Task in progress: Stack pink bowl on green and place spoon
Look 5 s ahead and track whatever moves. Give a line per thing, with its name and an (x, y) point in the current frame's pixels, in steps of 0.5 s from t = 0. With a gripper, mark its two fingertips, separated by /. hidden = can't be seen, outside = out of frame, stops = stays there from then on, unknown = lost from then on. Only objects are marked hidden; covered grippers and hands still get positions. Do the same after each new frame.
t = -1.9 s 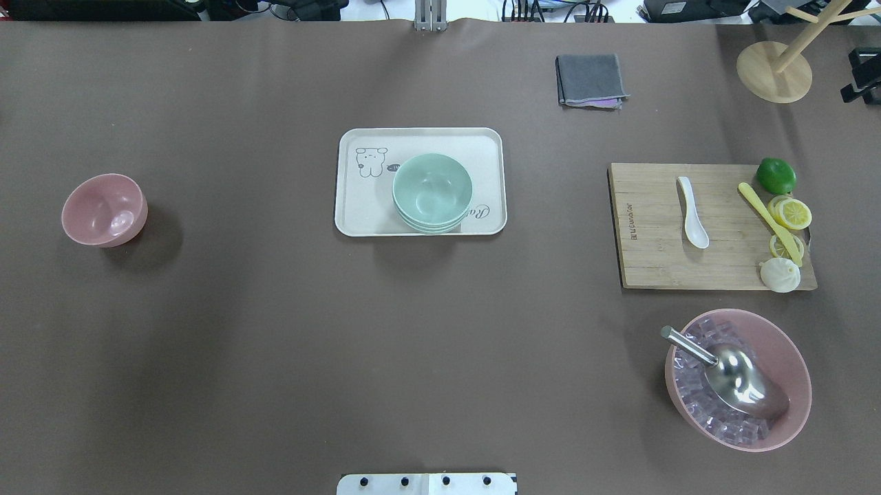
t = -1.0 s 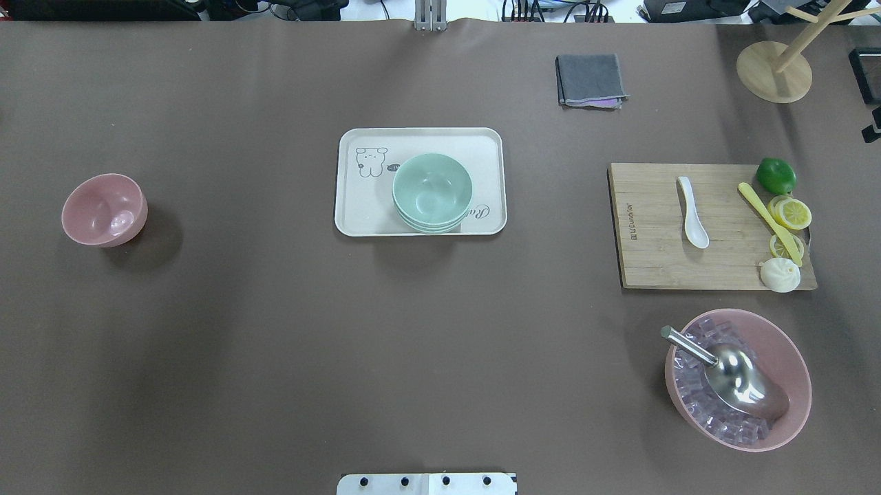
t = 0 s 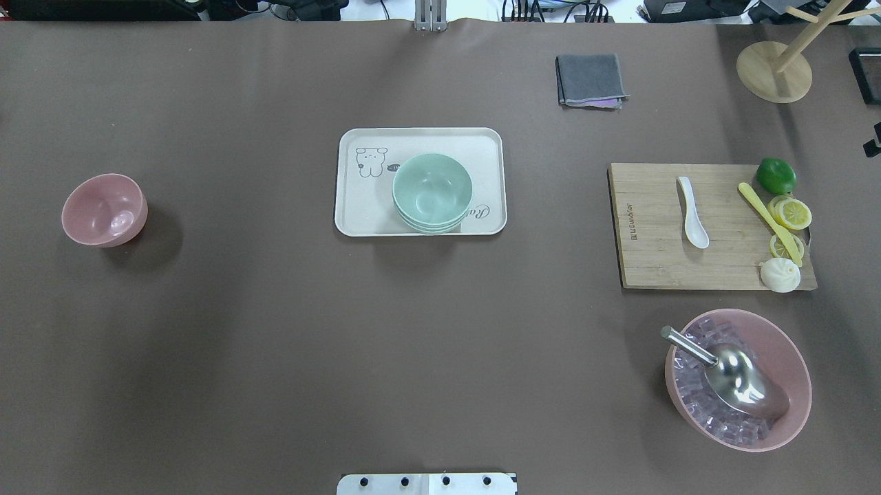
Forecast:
small pink bowl: (105, 210) (105, 210) (105, 210) (105, 210) (109, 210) (139, 202) (234, 155) (328, 147) (367, 153) (407, 159) (429, 167)
robot's left gripper: outside outside outside/(43, 182) (38, 191)/(82, 194) (63, 204)/(91, 206) (107, 201)/(108, 202) (201, 153)/(203, 153) (301, 154)/(303, 154) (354, 161)/(356, 161) (379, 170)/(381, 170) (394, 173)/(396, 173)
robot's right gripper: (869, 152)/outside (815, 150)/(869, 150) (763, 156)/(815, 156) (750, 163)/(802, 162) (747, 167)/(798, 166) (723, 167)/(774, 165) (684, 181)/(730, 182) (674, 190)/(720, 191) (672, 196)/(718, 198) (669, 200)/(714, 202) (669, 204)/(709, 206)

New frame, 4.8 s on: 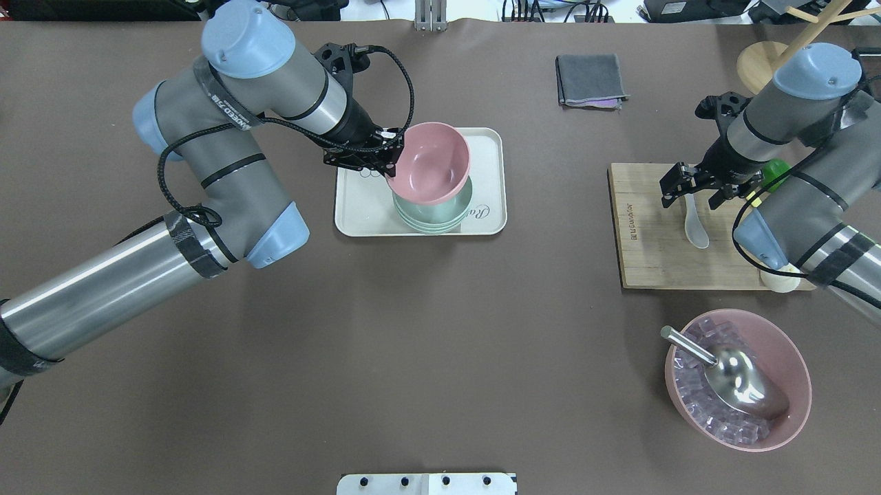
small pink bowl: (428, 162) (431, 174) (434, 184) stops
white ceramic spoon: (694, 216) (684, 212) (665, 205) (557, 182) (461, 165) (440, 176) (447, 183) stops
robot's left gripper: (388, 170)/(390, 170) (396, 173)/(399, 172) (341, 152)/(384, 146) (200, 151)/(243, 151) (125, 165)/(164, 171) (122, 167)/(161, 173) (96, 148)/(136, 152) (21, 132)/(65, 139) outside outside outside
robot's right gripper: (668, 203)/(711, 204) (672, 206)/(702, 208) (666, 184)/(670, 184) (573, 142)/(576, 144) (469, 146)/(472, 148) (441, 148)/(455, 156) (564, 111)/(609, 129) (733, 109)/(779, 111) (829, 114)/(879, 112) (857, 141)/outside (866, 156)/outside

